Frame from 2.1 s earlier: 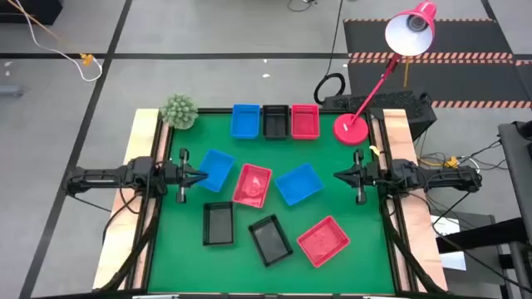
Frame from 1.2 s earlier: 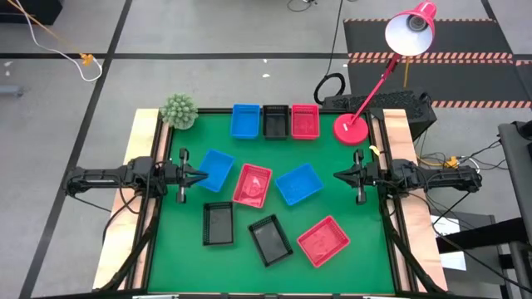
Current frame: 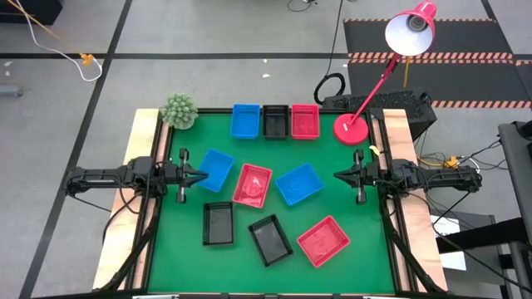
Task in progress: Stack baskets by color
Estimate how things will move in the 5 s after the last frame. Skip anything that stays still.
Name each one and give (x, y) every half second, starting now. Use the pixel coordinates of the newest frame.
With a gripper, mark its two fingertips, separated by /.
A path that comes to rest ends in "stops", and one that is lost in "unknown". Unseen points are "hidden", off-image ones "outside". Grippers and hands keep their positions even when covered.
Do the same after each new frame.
robot's left gripper: (208, 176)/(208, 177) (208, 175)/(208, 176) (208, 175)/(208, 176) (208, 175)/(208, 176) (208, 175)/(208, 176) (208, 175)/(208, 176) (195, 158)/(195, 160) (191, 145)/(191, 147) (218, 184)/(217, 186) (228, 205)/(228, 207) (229, 206)/(229, 208)
robot's right gripper: (334, 174)/(334, 174) (334, 174)/(334, 174) (335, 173)/(335, 173) (343, 170)/(343, 170) (348, 153)/(348, 153) (341, 150)/(341, 150) (338, 152)/(338, 152) (326, 160)/(326, 160) (327, 206)/(327, 206) (337, 254)/(337, 254) (333, 260)/(330, 250)

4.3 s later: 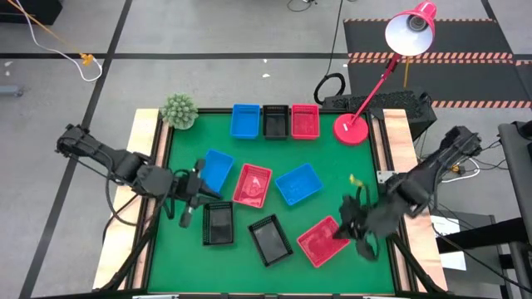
pink plastic basket: (323, 241) (324, 241) (325, 241) (322, 236) (306, 211) (290, 187) (271, 190) (268, 197) (269, 197) (270, 197) (262, 175)
robot's left gripper: (225, 200)/(224, 202) (229, 206)/(229, 208) (230, 205)/(229, 207) (231, 205)/(231, 207) (233, 200)/(233, 202) (240, 206)/(239, 208) (252, 194)/(252, 209) (256, 201)/(252, 215) (253, 203)/(251, 208) (257, 205)/(254, 213) (253, 195)/(253, 195)
robot's right gripper: (334, 239)/(334, 238) (334, 257)/(333, 252) (332, 261)/(329, 252) (331, 258)/(331, 257) (316, 238)/(316, 238) (298, 194)/(298, 194) (283, 201)/(283, 200) (283, 205)/(282, 205) (283, 205)/(283, 205) (282, 205)/(282, 205) (279, 197)/(277, 190)

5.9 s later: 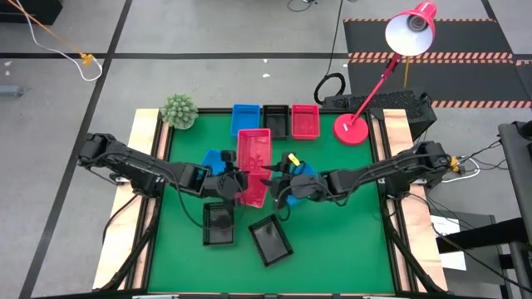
pink plastic basket: (254, 150) (254, 152) (254, 151) (267, 139) (283, 123) (290, 116) (295, 112) (300, 109) (304, 110) (305, 112) (305, 115)
robot's left gripper: (249, 172)/(249, 172) (249, 173)/(249, 174) (253, 174)/(253, 176) (250, 174)/(251, 183) (237, 188)/(239, 197) (236, 193)/(238, 201) (237, 190)/(239, 199) (239, 192)/(239, 201) (241, 185)/(242, 193) stops
robot's right gripper: (259, 177)/(262, 166) (258, 171)/(260, 163) (260, 170)/(260, 169) (271, 163)/(272, 163) (290, 143)/(290, 143) (303, 115)/(303, 115) (303, 116)/(303, 116) (303, 124)/(303, 124) (308, 123)/(308, 122) (308, 125)/(308, 125) (310, 128)/(310, 128)

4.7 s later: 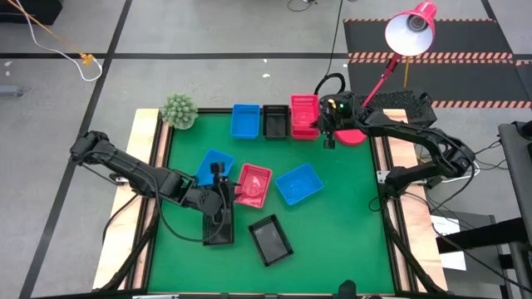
blue plastic basket: (214, 170) (214, 170) (214, 170) (214, 170) (214, 170) (214, 170) (214, 170) (214, 170) (214, 170) (220, 167) (228, 146)
robot's left gripper: (241, 185)/(242, 193) (241, 185)/(242, 193) (243, 185)/(244, 194) (244, 187)/(244, 196) (243, 190)/(243, 198) (238, 195)/(239, 205) (215, 186)/(216, 198) (207, 183)/(206, 191) (211, 186)/(210, 191) (218, 186)/(218, 186) (230, 163)/(230, 163)
robot's right gripper: (309, 125)/(309, 125) (309, 129)/(309, 128) (310, 129)/(310, 127) (309, 131)/(310, 124) (302, 142)/(304, 134) (303, 166)/(303, 157) (300, 168)/(300, 157) stops

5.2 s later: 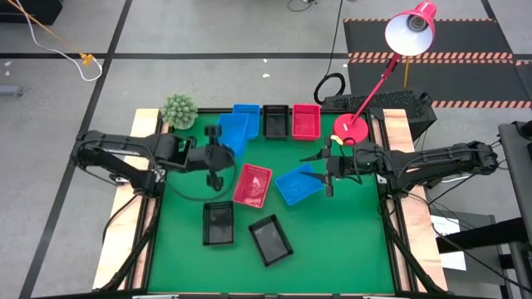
blue plastic basket: (232, 135) (237, 124) (243, 113) (244, 110) (243, 112) (244, 115) stops
robot's left gripper: (233, 151)/(233, 152) (245, 134)/(245, 134) (251, 125)/(251, 126) (252, 124)/(252, 125) (247, 126)/(247, 127) (248, 126)/(248, 129) (250, 124)/(251, 133) (250, 125)/(251, 129) (246, 129)/(246, 129) (249, 136)/(249, 136) (234, 184)/(234, 188)

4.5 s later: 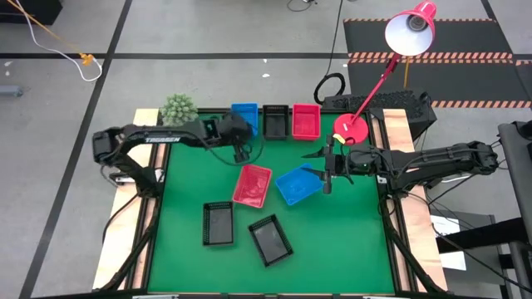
black plastic basket: (218, 223) (218, 223) (218, 223) (218, 223) (216, 223) (213, 223) (214, 209) (221, 172) (228, 168) (233, 170) (234, 171)
robot's left gripper: (249, 136)/(249, 136) (234, 184)/(234, 188) (220, 222)/(219, 236) (219, 235)/(218, 250) (220, 243)/(220, 256) (219, 247)/(219, 251) (208, 227)/(208, 227) (224, 191)/(224, 192) (230, 190)/(230, 190) (235, 193)/(235, 193) (238, 193)/(238, 194)
robot's right gripper: (301, 166)/(302, 156) (301, 167)/(302, 157) (301, 166)/(302, 157) (301, 166)/(302, 157) (301, 166)/(302, 156) (301, 166)/(302, 156) (295, 175)/(296, 164) (258, 203)/(257, 192) (243, 197)/(243, 187) (242, 194)/(242, 188) (243, 190)/(243, 189)

